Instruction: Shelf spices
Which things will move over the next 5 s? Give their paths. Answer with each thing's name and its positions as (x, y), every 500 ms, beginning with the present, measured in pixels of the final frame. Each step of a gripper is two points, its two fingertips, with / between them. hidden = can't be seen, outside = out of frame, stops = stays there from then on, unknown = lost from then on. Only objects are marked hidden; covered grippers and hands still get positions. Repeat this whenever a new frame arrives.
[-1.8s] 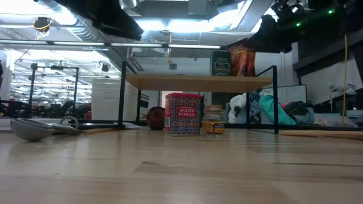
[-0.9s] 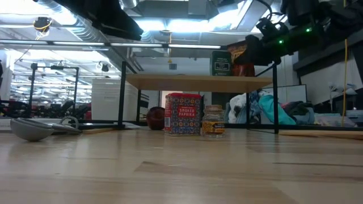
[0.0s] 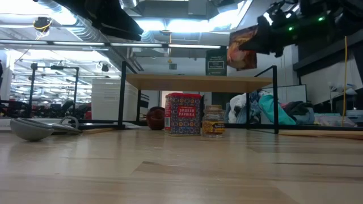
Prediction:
orange taco seasoning packet: (242, 48) (251, 38) (255, 49) (256, 72) (249, 101) (249, 104) stops
robot's right gripper: (242, 47)/(243, 48) (250, 34)/(249, 36) (258, 30)/(257, 33) (252, 75)/(253, 75) (244, 102)/(245, 101) (242, 107)/(246, 104) (241, 93)/(245, 91) (247, 56)/(252, 55) (233, 54)/(239, 55) (229, 56)/(233, 60) (218, 56)/(221, 60)

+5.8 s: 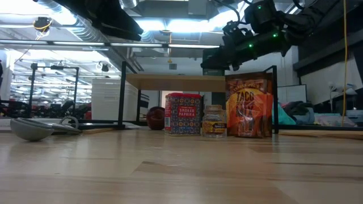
green black pepper tin: (214, 63) (208, 41) (215, 14) (228, 36) (219, 88) (214, 109) (213, 113) stops
robot's left gripper: (141, 38)/(143, 32) (141, 38)/(143, 32) (141, 38)/(143, 32) (141, 39)/(143, 27) (140, 41)/(144, 25) (140, 41)/(144, 25) (140, 41)/(144, 25) (140, 41)/(144, 25) (166, 38)/(171, 20) (190, 63)/(199, 50) (214, 79)/(223, 67)
robot's right gripper: (202, 64)/(204, 66) (192, 37)/(192, 40) outside/(196, 6) (203, 33)/(201, 40) (190, 96)/(190, 97) (186, 116)/(188, 114) (185, 118)/(189, 114) (185, 44)/(189, 50) (230, 18)/(229, 22) (249, 23)/(248, 23) (255, 36)/(254, 31)

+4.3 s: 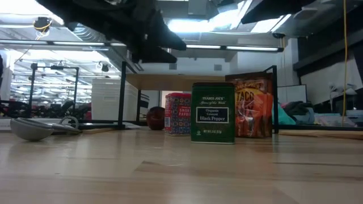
orange taco seasoning packet: (250, 105) (250, 105) (250, 105) (251, 105) (252, 105) (252, 103) (255, 88) (256, 68) (225, 35) (192, 48) (174, 38)
robot's left gripper: (178, 60)/(186, 48) (204, 71)/(213, 59) (227, 87)/(236, 76) (242, 95)/(252, 84) (248, 89)/(252, 84) (249, 86)/(249, 86) (256, 70)/(256, 70) (257, 50)/(257, 50) (226, 20)/(226, 20) (194, 31)/(194, 31) (179, 22)/(179, 22)
robot's right gripper: (246, 18)/(244, 20) (253, 32)/(252, 29) (256, 38)/(255, 32) (258, 39)/(256, 33) (257, 39)/(257, 32) (261, 44)/(261, 37) (279, 62)/(279, 54) (288, 69)/(287, 61) (298, 76)/(293, 70) (301, 80)/(295, 74) (302, 81)/(296, 74)

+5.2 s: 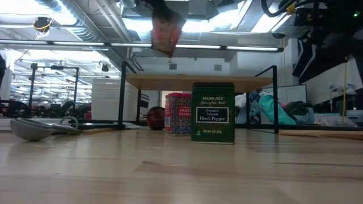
orange taco seasoning packet: (167, 35) (164, 47) (163, 55) stops
robot's left gripper: (169, 20)/(169, 20) (165, 31)/(165, 31) (164, 41)/(164, 41) (163, 44)/(163, 44) (161, 46)/(161, 46) (161, 46)/(161, 46) (162, 46)/(162, 44) (163, 40)/(166, 35) (162, 23)/(165, 17) outside (154, 46)/(155, 41)
robot's right gripper: (302, 81)/(296, 74) (300, 80)/(294, 74) (299, 79)/(293, 74) (298, 79)/(293, 73) (285, 70)/(280, 65) stops

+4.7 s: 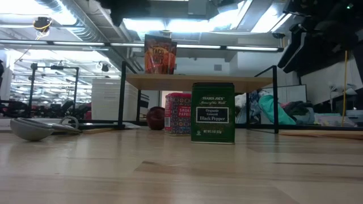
red smoked paprika tin: (183, 114) (183, 114) (187, 114) (191, 114) (196, 114) stops
robot's left gripper: (150, 13)/(150, 5) (155, 75)/(157, 71) (164, 113)/(171, 111) (176, 112)/(186, 108) (185, 103)/(195, 95) (181, 101)/(192, 96) (177, 100)/(189, 98) (181, 87)/(192, 84) (184, 90)/(195, 85) (183, 95)/(194, 89) (183, 96)/(194, 90)

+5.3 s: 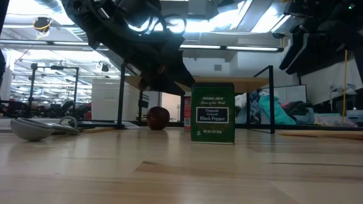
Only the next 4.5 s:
robot's left gripper: (185, 94)/(196, 88) (187, 91)/(198, 84) (187, 91)/(200, 81) (187, 91)/(200, 80) (187, 91)/(200, 80) (184, 97)/(200, 85) (181, 100)/(200, 87) (187, 108)/(208, 95) (190, 114)/(212, 102) (191, 113)/(211, 101)

